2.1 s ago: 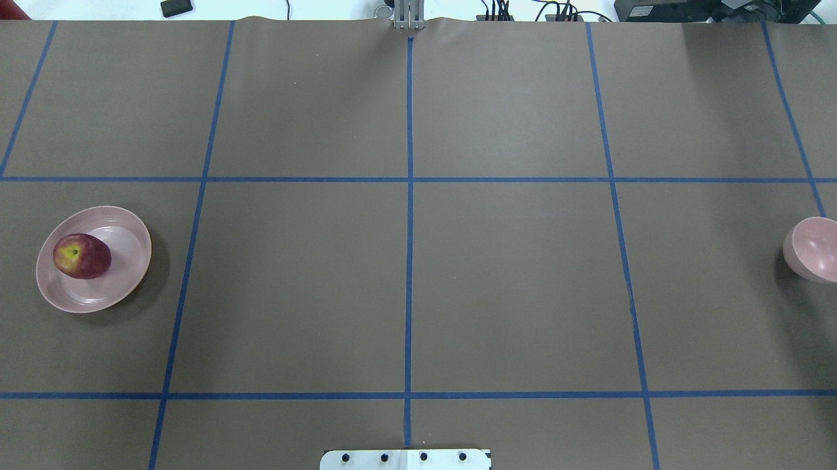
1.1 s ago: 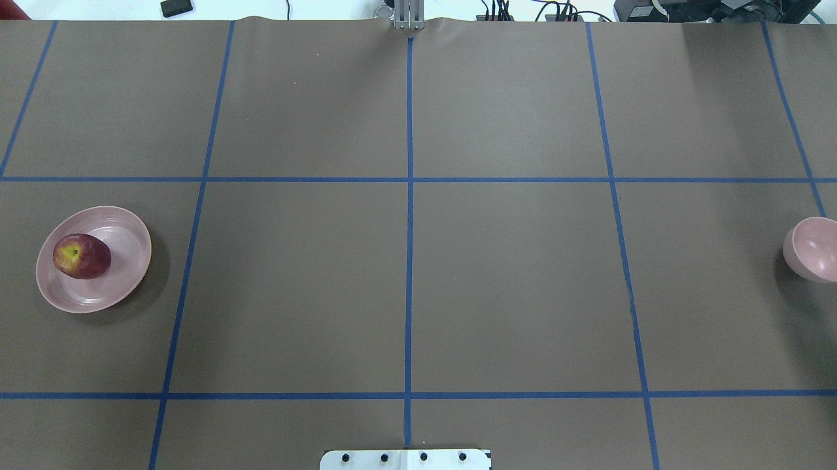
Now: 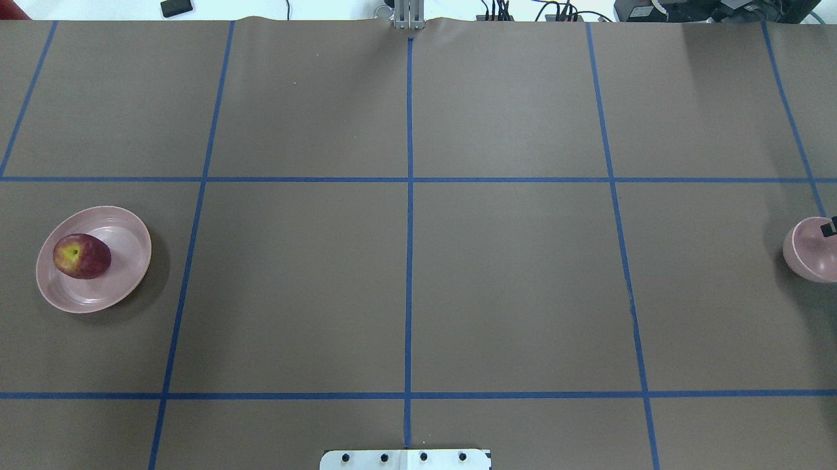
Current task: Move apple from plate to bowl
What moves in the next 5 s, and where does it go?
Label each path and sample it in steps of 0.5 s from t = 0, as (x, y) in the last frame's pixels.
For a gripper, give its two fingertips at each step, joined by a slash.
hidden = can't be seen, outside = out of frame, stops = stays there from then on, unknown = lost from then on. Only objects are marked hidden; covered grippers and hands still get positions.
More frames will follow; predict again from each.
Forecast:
small pink bowl: (816, 249) (816, 249) (816, 249) (808, 239) (705, 218) (589, 197) (502, 188) (434, 189) (410, 190) (406, 195) (407, 197)
robot's right gripper: (827, 231)/outside (821, 237)/outside (827, 240)/outside (835, 235)/(836, 235) (803, 213)/(804, 212) (648, 184)/(650, 184) (506, 203)/(508, 203) (462, 197)/(464, 198) (442, 198)/(444, 198) (437, 203)/(439, 204) (430, 201)/(444, 205)

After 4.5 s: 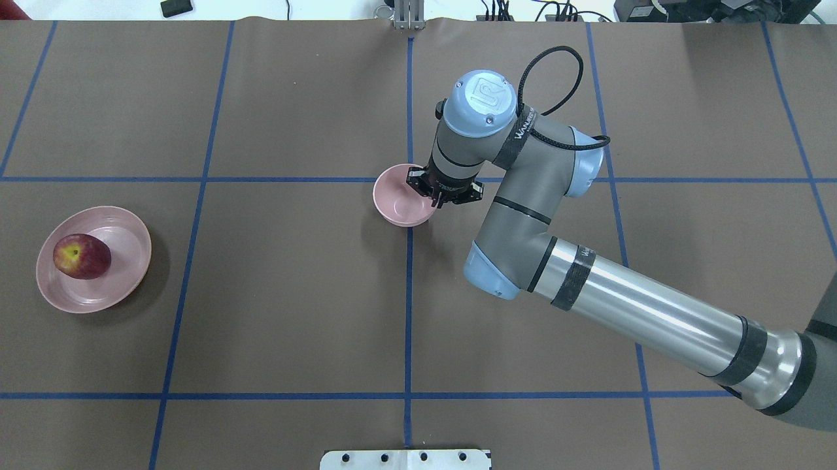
red apple: (82, 256) (82, 256) (82, 256) (82, 256) (82, 256) (82, 256) (82, 256) (83, 256) (95, 256) (217, 232) (339, 208)
robot's left gripper: outside outside outside/(33, 222) (33, 238)/(85, 243) (41, 243)/(92, 248) (48, 245)/(98, 248) (53, 250)/(103, 254) (59, 256)/(107, 260) (72, 255)/(113, 260) (143, 229)/(186, 226) (311, 214)/(355, 207)
robot's right gripper: (437, 203)/(439, 204) (429, 201)/(445, 204) (451, 189)/(498, 201) (522, 184)/(569, 199) (549, 183)/(596, 200) (582, 189)/(630, 207) (617, 198)/(666, 215) (638, 200)/(688, 216) (653, 192)/(703, 210) (718, 186)/(769, 202) (777, 189)/(828, 200)

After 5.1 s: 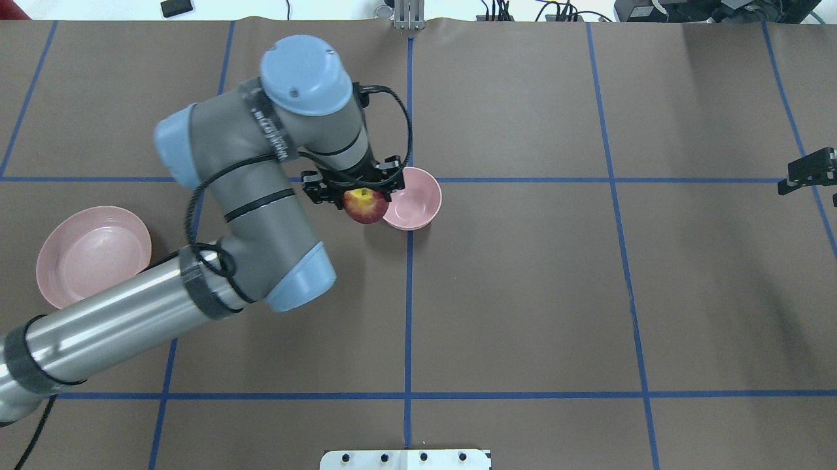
red apple: (366, 202) (391, 196) (415, 189) (410, 197) stops
robot's left gripper: (341, 205)/(384, 198) (391, 186)/(434, 179) (393, 190)/(434, 184) (390, 199)/(430, 193) (383, 201)/(431, 192) (280, 216)/(334, 208) (61, 209)/(116, 219) outside outside outside outside
robot's right gripper: (781, 190)/(832, 201) (783, 190)/(834, 200) (783, 189)/(834, 199) (782, 188)/(833, 198) (781, 187)/(832, 197) (792, 180)/outside (811, 167)/outside outside outside outside outside

